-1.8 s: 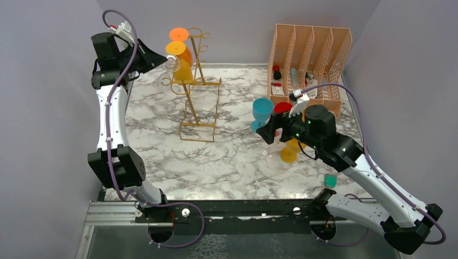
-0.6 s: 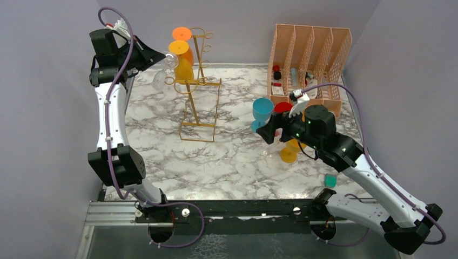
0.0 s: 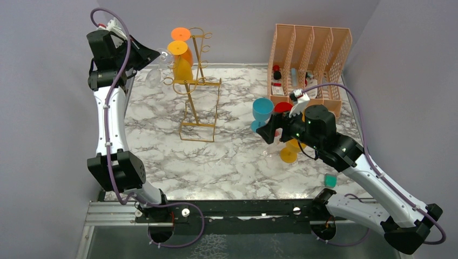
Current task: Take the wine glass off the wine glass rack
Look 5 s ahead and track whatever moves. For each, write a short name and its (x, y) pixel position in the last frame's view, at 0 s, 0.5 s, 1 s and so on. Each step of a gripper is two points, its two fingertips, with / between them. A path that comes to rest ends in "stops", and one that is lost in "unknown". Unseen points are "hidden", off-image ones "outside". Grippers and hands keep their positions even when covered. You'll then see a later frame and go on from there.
clear wine glass: (157, 72) (147, 76) (151, 109) (169, 131) (190, 146) (207, 151) (214, 152) (222, 151) (227, 152) (229, 151) (230, 150)
robot's left gripper: (157, 52)/(157, 52) (149, 56)/(149, 56) (148, 92)/(148, 92) (169, 118)/(169, 118) (191, 134)/(191, 134) (207, 145)/(207, 145) (215, 146)/(215, 146) (223, 146)/(223, 147) (229, 147)/(229, 147) (226, 148)/(231, 151) (229, 153)/(230, 154)
robot's right gripper: (258, 129)/(276, 123) (258, 129)/(276, 123) (257, 130)/(274, 124) (255, 132)/(272, 126) (252, 134)/(269, 128) (247, 138)/(261, 131) (239, 147)/(248, 140) (235, 152)/(238, 149) (234, 153)/(234, 153) stops

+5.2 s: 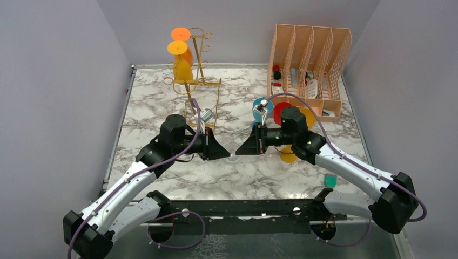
clear wine glass: (231, 150) (229, 147) (235, 143) (239, 141) (241, 141) (243, 145) (245, 148) stops
robot's left gripper: (230, 153)/(230, 154) (226, 162)/(226, 162) (227, 165)/(227, 166) (225, 168)/(225, 168) (225, 169)/(225, 169) (225, 171)/(225, 172) (225, 173)/(225, 173) (224, 173)/(224, 173) (224, 172)/(223, 174) (220, 162)/(221, 175) (219, 159)/(220, 176)
robot's right gripper: (236, 152)/(237, 151) (241, 139)/(248, 135) (246, 126)/(254, 125) (248, 122)/(255, 121) (247, 121)/(249, 119) (251, 127)/(250, 126) (252, 132)/(252, 131) (254, 134)/(253, 134) stops

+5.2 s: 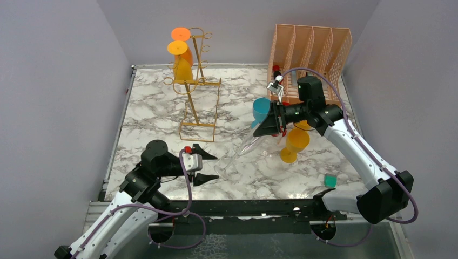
clear wine glass: (243, 150) (248, 139) (243, 133) (242, 129) (241, 126) (242, 121) (244, 117) stops
robot's left gripper: (218, 159)/(220, 176) (215, 151)/(220, 172) (209, 141)/(222, 157) (203, 140)/(218, 150) (199, 143)/(216, 151) (199, 143)/(215, 151) (199, 144)/(216, 152) (200, 144)/(217, 152) (197, 144)/(215, 150) (189, 145)/(208, 145) (176, 156)/(192, 145)
robot's right gripper: (254, 134)/(254, 134) (254, 129)/(255, 129) (243, 127)/(244, 125) (240, 124)/(242, 123) (237, 123)/(239, 121) (236, 113)/(238, 112) (236, 113)/(238, 112) (235, 111)/(239, 108) (233, 108)/(240, 103) (242, 110)/(252, 103) (248, 122)/(264, 113)

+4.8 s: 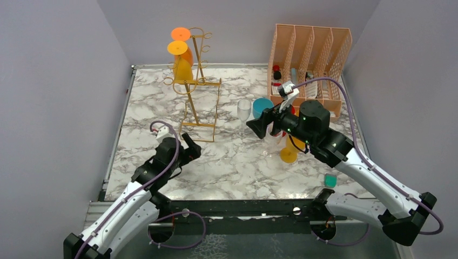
yellow wine glass: (181, 64) (181, 64) (181, 64) (181, 64) (181, 64) (180, 63) (176, 61) (171, 58) stops
robot's left gripper: (182, 154)/(199, 147) (160, 152)/(174, 138) (135, 117)/(147, 101) (136, 73)/(146, 62) (160, 48)/(167, 42) (166, 50)/(172, 45) (168, 48)/(171, 46) (169, 43)/(170, 43) (170, 43)/(170, 43) (169, 41)/(169, 41) (166, 41)/(166, 41)
robot's right gripper: (248, 121)/(263, 111) (252, 126)/(268, 118) (256, 125)/(273, 117) (256, 127)/(273, 119) stops

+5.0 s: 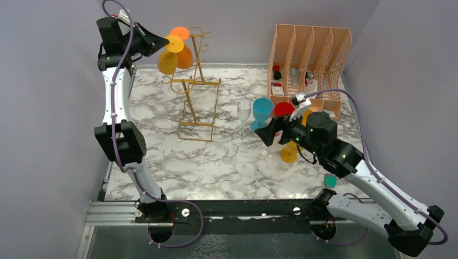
yellow wine glass: (170, 56) (167, 54) (165, 53) (158, 74) (150, 95) (150, 116) (173, 139) (192, 148) (208, 149) (224, 149) (229, 149)
robot's left gripper: (166, 40)/(166, 40) (162, 40)/(162, 40) (158, 37)/(158, 37) (143, 41)/(143, 41) (140, 67)/(140, 67) (154, 110)/(154, 110) (183, 135)/(183, 135) (200, 147)/(200, 147) (223, 155)/(223, 155) (228, 148)/(228, 148) (230, 151)/(230, 151)
robot's right gripper: (256, 129)/(274, 122) (256, 130)/(275, 123) (257, 130)/(276, 123) (260, 131)/(278, 124) (260, 131)/(278, 124) (258, 133)/(276, 127) (254, 133)/(271, 127) (247, 135)/(263, 129) (238, 144)/(249, 137) (235, 156)/(238, 153) (236, 153)/(236, 153)

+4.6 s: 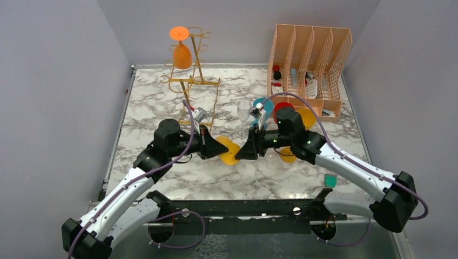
yellow wine glass: (225, 149) (230, 150) (233, 150) (232, 148) (229, 147) (226, 145) (228, 144) (232, 149) (235, 154) (237, 157) (238, 160)
robot's left gripper: (228, 148)/(228, 148) (230, 151)/(230, 151) (228, 157)/(231, 159) (229, 159)/(230, 161) (231, 159)/(231, 159) (225, 166)/(225, 166) (222, 171)/(222, 171) (224, 177)/(224, 177) (224, 180)/(224, 180) (224, 183)/(224, 183) (224, 184)/(224, 184)
robot's right gripper: (235, 156)/(238, 153) (236, 153)/(236, 153) (235, 151)/(235, 151) (235, 151)/(235, 151) (235, 152)/(236, 151) (239, 145)/(243, 141) (246, 134)/(256, 128) (247, 121)/(256, 117) (245, 137)/(247, 134) (243, 144)/(243, 143) (244, 147)/(244, 147)

